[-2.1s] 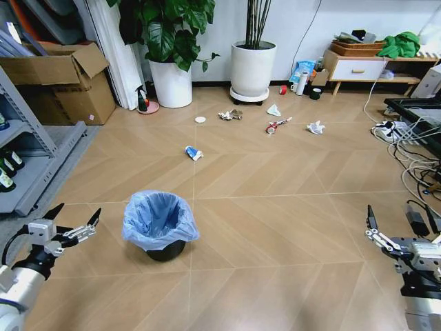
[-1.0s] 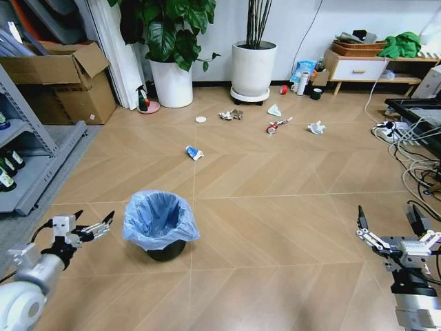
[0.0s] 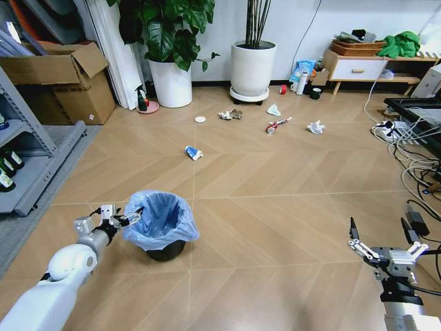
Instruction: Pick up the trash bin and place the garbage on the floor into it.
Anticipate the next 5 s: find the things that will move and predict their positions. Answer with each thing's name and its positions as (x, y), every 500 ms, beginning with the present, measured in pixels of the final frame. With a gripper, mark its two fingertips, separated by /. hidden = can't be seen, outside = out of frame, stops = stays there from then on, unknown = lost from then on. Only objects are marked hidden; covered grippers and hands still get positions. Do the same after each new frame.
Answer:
trash bin with blue liner: (161, 225) (161, 225) (159, 226) (154, 232) (144, 228) (135, 224) (134, 225) stops
blue and white paper cup: (194, 153) (194, 153) (194, 153) (194, 153) (194, 153) (193, 154) (193, 155) (192, 158) (192, 168) (191, 178) (192, 191)
white round lid: (200, 119) (200, 119) (200, 119) (200, 119) (200, 119) (200, 120) (199, 121) (199, 123) (199, 129) (199, 135) (200, 143)
robot's left gripper: (122, 210)/(143, 208) (121, 214)/(140, 213) (124, 215)/(134, 215) (131, 219)/(131, 219) (119, 214)/(120, 214) (102, 213)/(102, 213) (100, 213)/(100, 213) (101, 215)/(101, 215) (101, 216)/(101, 216) (103, 217)/(104, 217) (105, 218)/(105, 218)
robot's right gripper: (398, 220)/(354, 220) (395, 221)/(352, 222) (391, 221)/(348, 221) (392, 220)/(348, 220) (390, 223)/(346, 223) stops

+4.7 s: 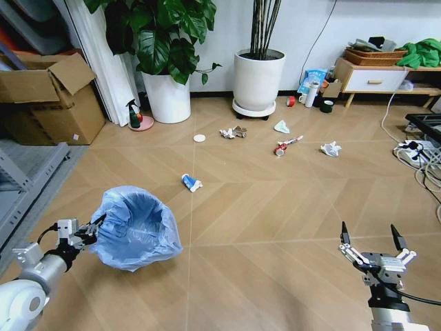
trash bin with blue liner: (135, 228) (136, 228) (136, 228) (135, 228) (135, 228) (133, 230) (130, 233) (129, 235) stops
blue and white paper cup: (191, 183) (193, 197) (199, 217) (207, 240) (216, 262) (217, 267) (217, 272) stops
white round lid: (199, 138) (201, 147) (206, 158) (213, 170) (219, 182) (219, 185) (220, 187) stops
robot's right gripper: (388, 226)/(346, 224) (388, 225)/(346, 224) (389, 225)/(346, 224) (389, 224)/(347, 223) (386, 223)/(344, 223) (379, 224)/(339, 224) (364, 222)/(332, 224) (308, 229)/(286, 232) (255, 242)/(237, 251) (241, 257)/(224, 270) (236, 262)/(220, 276)

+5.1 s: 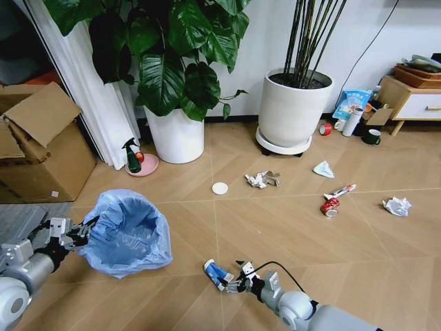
trash bin with blue liner: (126, 233) (125, 233) (126, 231) (126, 230) (128, 231) (132, 232) (134, 231) (136, 231) (139, 230) (141, 230) (137, 232)
blue and white paper cup: (218, 274) (218, 274) (218, 274) (219, 272) (226, 262) (240, 219) (198, 199) (157, 180) (128, 197) (146, 247) (154, 241)
robot's left gripper: (97, 219)/(97, 219) (97, 218)/(97, 218) (97, 217)/(97, 217) (97, 217)/(97, 217) (98, 216)/(98, 216) (106, 215)/(106, 215) (109, 212)/(109, 212) (111, 213)/(111, 213) (114, 210)/(114, 210) (116, 212)/(116, 212) (112, 214)/(112, 214)
robot's right gripper: (234, 263)/(218, 278) (230, 264)/(215, 279) (221, 266)/(212, 275) (220, 270)/(219, 271) (225, 265)/(225, 265) (241, 220)/(241, 220) (215, 181)/(215, 181) (157, 180)/(157, 180) (132, 195)/(132, 195) (138, 194)/(125, 205) (186, 172)/(163, 185)

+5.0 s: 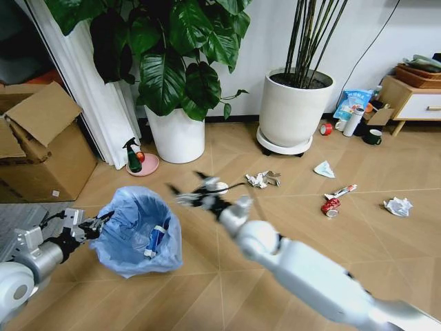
trash bin with blue liner: (137, 232) (138, 229) (138, 233) (140, 237) stops
white round lid: (220, 188) (220, 188) (220, 188) (220, 188) (220, 190) (220, 194) (220, 200) (221, 209) (222, 221) (223, 238) (225, 250)
robot's left gripper: (112, 214)/(112, 214) (111, 213)/(111, 213) (111, 218)/(111, 218) (113, 221)/(113, 221) stops
robot's right gripper: (186, 172)/(163, 185) (311, 197)/(287, 200) (350, 219)/(321, 218) (353, 228)/(325, 224) (350, 230)/(322, 227) (347, 231)/(320, 229) (347, 229)/(319, 227) (344, 228)/(317, 226) (342, 227)/(315, 226) stops

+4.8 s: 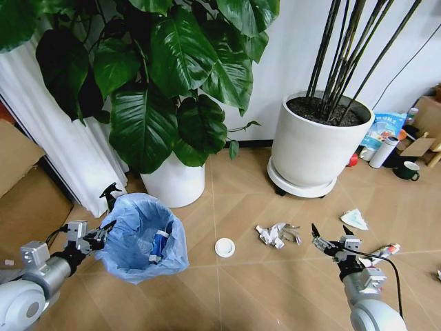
blue and white paper cup: (158, 246) (158, 249) (158, 251) (156, 250) (153, 250) (152, 251) (151, 252) (151, 249) stops
white round lid: (225, 248) (225, 253) (225, 259) (225, 259) (225, 259) (225, 259) (225, 259) (225, 259) (224, 258) (224, 258) (226, 253)
robot's right gripper: (341, 226)/(314, 225) (336, 224)/(309, 224) (286, 231)/(264, 233) (241, 233)/(221, 237) (240, 245)/(220, 249) (235, 251)/(217, 253) (238, 251)/(219, 254) (239, 252)/(221, 257) (234, 251)/(222, 255) (229, 256)/(228, 256) (231, 249)/(231, 249)

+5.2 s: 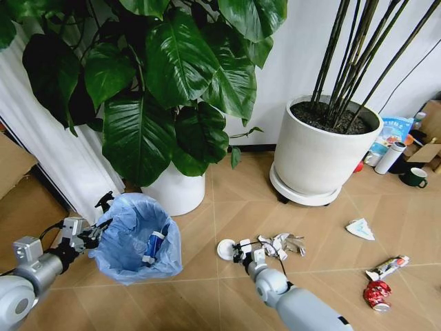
trash bin with blue liner: (136, 239) (140, 240) (148, 241) (152, 241) (152, 239) (152, 238) (152, 238) (152, 237) (153, 237) (154, 237) (164, 240)
blue and white paper cup: (154, 248) (157, 250) (165, 251) (169, 251) (171, 249) (171, 248) (172, 247) (171, 246) (172, 246) (173, 247) (181, 250)
white round lid: (227, 250) (256, 229) (240, 210) (214, 189) (179, 186) (148, 199) (135, 209) (139, 213) (155, 244) (155, 248) (164, 251)
robot's left gripper: (110, 222)/(110, 222) (117, 220)/(117, 220) (126, 223)/(126, 223) (130, 220)/(130, 220) (130, 219)/(130, 219) (130, 219)/(130, 219) (130, 217)/(130, 217) (129, 217)/(129, 217) (130, 216)/(131, 216) (131, 217)/(131, 217) (141, 220)/(141, 220)
robot's right gripper: (233, 244)/(233, 244) (266, 226)/(265, 226) (248, 201)/(247, 201) (219, 183)/(219, 183) (184, 176)/(184, 176) (148, 192)/(148, 192) (149, 193)/(139, 201) (163, 189)/(142, 207) (176, 189)/(154, 205) (200, 174)/(178, 185) (263, 191)/(242, 198)

